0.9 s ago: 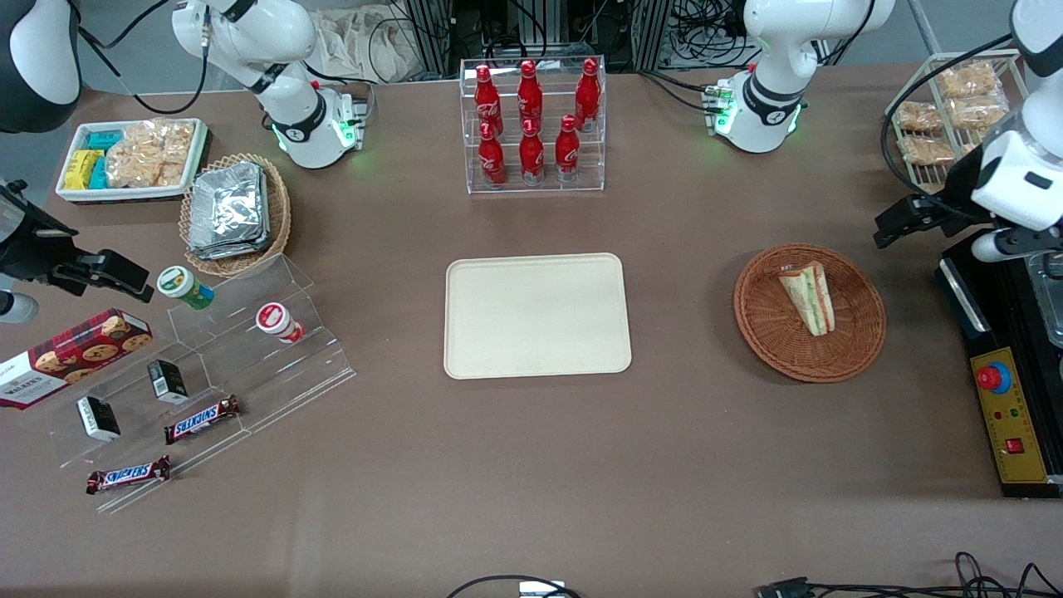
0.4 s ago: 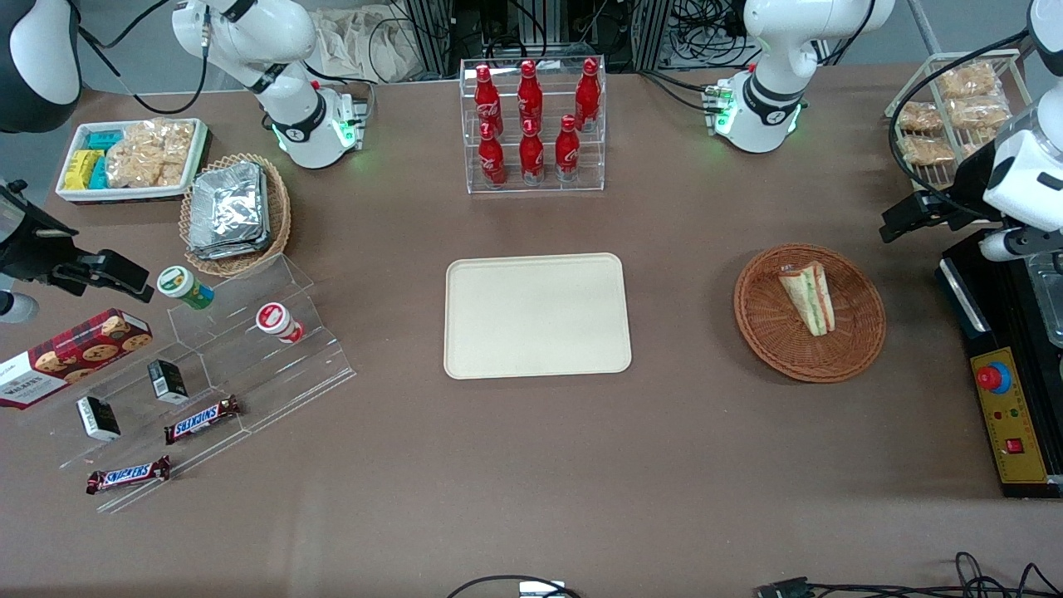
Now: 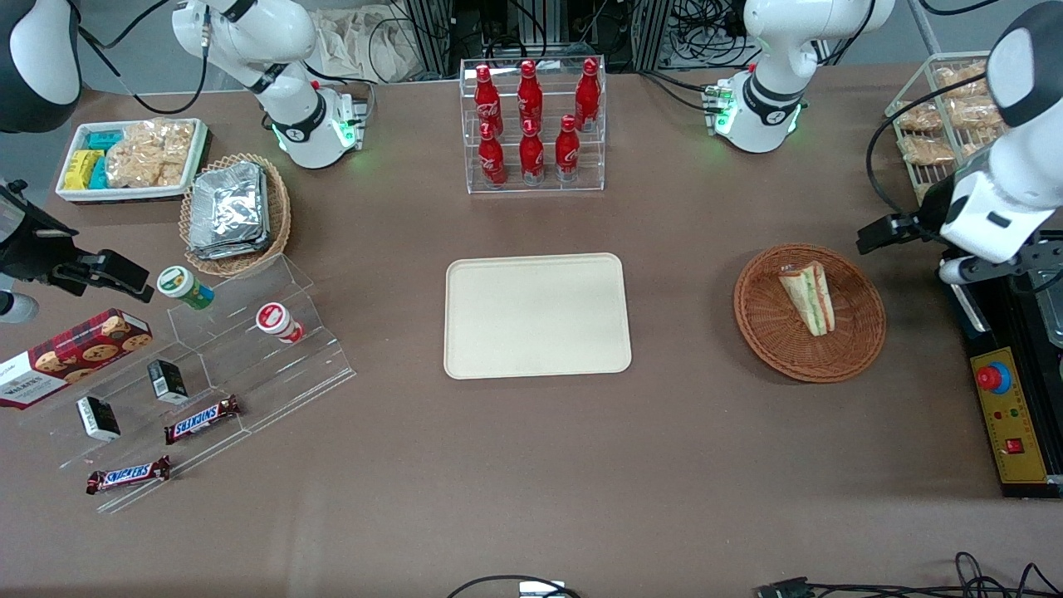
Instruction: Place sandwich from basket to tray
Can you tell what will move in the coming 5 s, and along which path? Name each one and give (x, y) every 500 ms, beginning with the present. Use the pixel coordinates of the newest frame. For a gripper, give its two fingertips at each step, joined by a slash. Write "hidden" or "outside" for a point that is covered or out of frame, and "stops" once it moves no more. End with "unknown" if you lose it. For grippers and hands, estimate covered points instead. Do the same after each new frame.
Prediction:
wrapped triangular sandwich: (807, 297) (807, 297) (807, 297) (807, 297) (808, 297) (826, 287) (873, 259) (878, 240) (711, 256) (669, 279) (626, 301)
gripper: (862, 249)/(919, 236) (817, 278)/(863, 265) (793, 291)/(834, 279) (785, 299)/(823, 287) (797, 297)/(813, 292) (816, 286)/(824, 284) (874, 251)/(885, 248) (890, 234)/(903, 232) (684, 236)/(696, 234) (614, 284)/(625, 283) (595, 298)/(604, 298)

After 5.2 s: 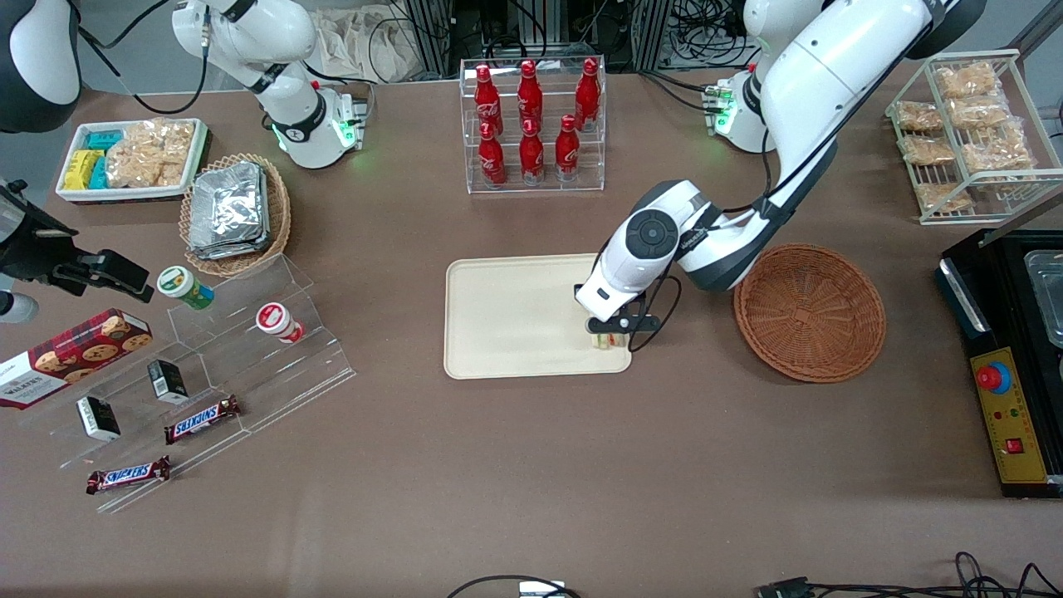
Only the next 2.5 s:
gripper: (596, 305)/(605, 304) (595, 305)/(603, 305) (587, 305)/(621, 304) (616, 305)/(666, 298) (785, 295)/(848, 285) (900, 267)/(964, 254)

